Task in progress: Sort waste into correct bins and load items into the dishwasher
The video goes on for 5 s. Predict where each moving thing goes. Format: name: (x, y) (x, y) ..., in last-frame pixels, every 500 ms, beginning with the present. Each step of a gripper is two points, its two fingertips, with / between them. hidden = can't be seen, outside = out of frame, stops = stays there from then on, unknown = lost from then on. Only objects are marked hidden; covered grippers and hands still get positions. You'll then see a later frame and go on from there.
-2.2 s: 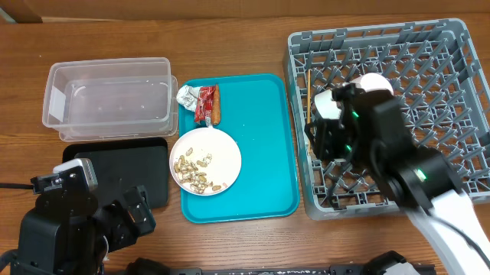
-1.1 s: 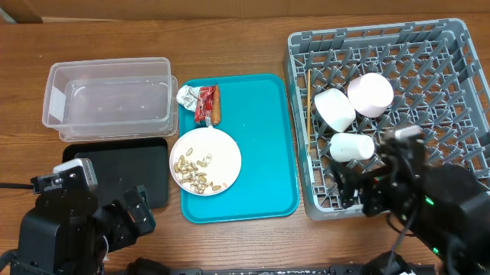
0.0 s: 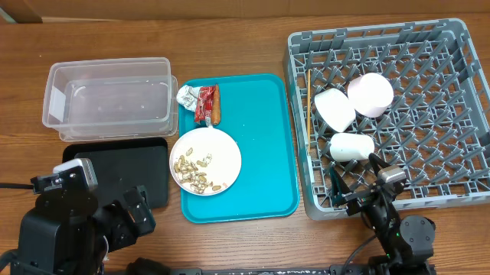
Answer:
orange carrot: (216, 105) (216, 105) (216, 105) (216, 105) (216, 105) (216, 105) (216, 105) hidden hidden hidden (125, 152)
robot's left gripper: (92, 209)/(145, 191) (92, 209)/(145, 191) (92, 209)/(145, 191) (105, 187)/(153, 167) (159, 143)/(194, 134) (207, 112)/(231, 109) (209, 114)/(232, 112) (209, 113)/(228, 113) (216, 114)/(221, 114) (185, 108)/(191, 106) (113, 165)/(119, 160)

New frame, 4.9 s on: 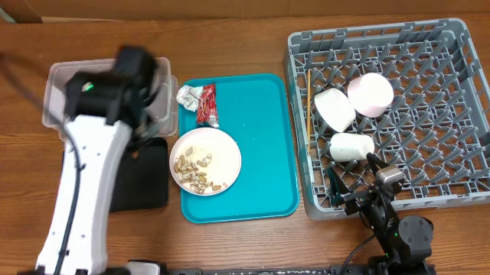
orange carrot: (127, 144) (118, 183) (123, 189) hidden hidden hidden (125, 192) stops
red wrapper: (207, 105) (207, 105) (207, 105) hidden (211, 107) (207, 105) (145, 138) (126, 167) (126, 126) (134, 101) (152, 105)
robot's left gripper: (123, 150)/(129, 146) (120, 191)/(124, 184) (127, 140)/(147, 121) (195, 109)/(223, 108) (198, 114)/(208, 113) (203, 101)/(203, 101) (123, 151)/(124, 151) (120, 190)/(120, 190) (114, 123)/(114, 123) (127, 116)/(138, 108) (165, 72)/(200, 67)

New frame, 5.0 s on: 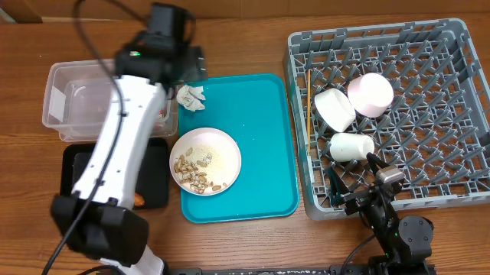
crumpled white napkin: (191, 98) (191, 98) (194, 102) (142, 82) (119, 102) (116, 108) (116, 108) (116, 108) (116, 108) (116, 108) hidden
pale pink plate: (205, 161) (205, 161) (205, 161) (205, 161) (205, 161) (205, 161) (205, 161) (203, 159) (199, 155) (195, 151) (165, 151)
rice and peanut scraps: (198, 169) (198, 169) (198, 169) (198, 169) (198, 169) (198, 169) (198, 169) (196, 167) (193, 164) (190, 161) (162, 166)
robot's left gripper: (165, 72)/(200, 67) (182, 95)/(208, 95) (195, 102)/(196, 102) (148, 71)/(149, 71) (123, 78)/(150, 68) (228, 132)/(241, 134) (231, 173)/(245, 176) (239, 169)/(241, 170) (233, 168)/(233, 168) (233, 150)/(233, 150) (185, 126)/(185, 126)

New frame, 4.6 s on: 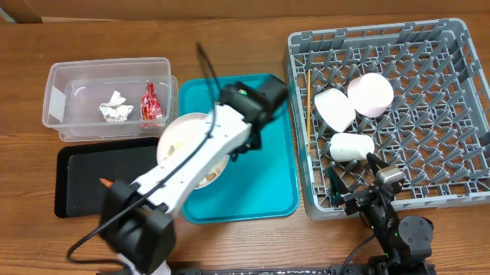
pale pink plate: (194, 150) (158, 151) (139, 161) (136, 160) (130, 156) (124, 122) (186, 59) (291, 44) (309, 64) (306, 80) (306, 86)
rice and peanut scraps: (189, 160) (155, 167) (137, 182) (135, 184) stops
robot's left gripper: (226, 145)/(226, 145) (180, 127)/(180, 127) (153, 137)/(154, 137) (134, 148)/(134, 148) (124, 153)/(124, 153) (120, 143)/(120, 143) (177, 60)/(177, 60) (311, 52)/(311, 52) (309, 55)/(310, 55) (313, 64)/(314, 64) (281, 77)/(301, 60)

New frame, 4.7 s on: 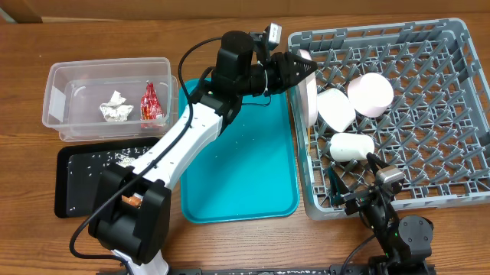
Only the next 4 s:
robot's left gripper: (308, 71)/(317, 66) (243, 84)/(265, 63) (117, 156)/(166, 141) (104, 170)/(154, 154) (101, 158)/(152, 146) (133, 160)/(178, 162) (157, 169)/(194, 173) stops

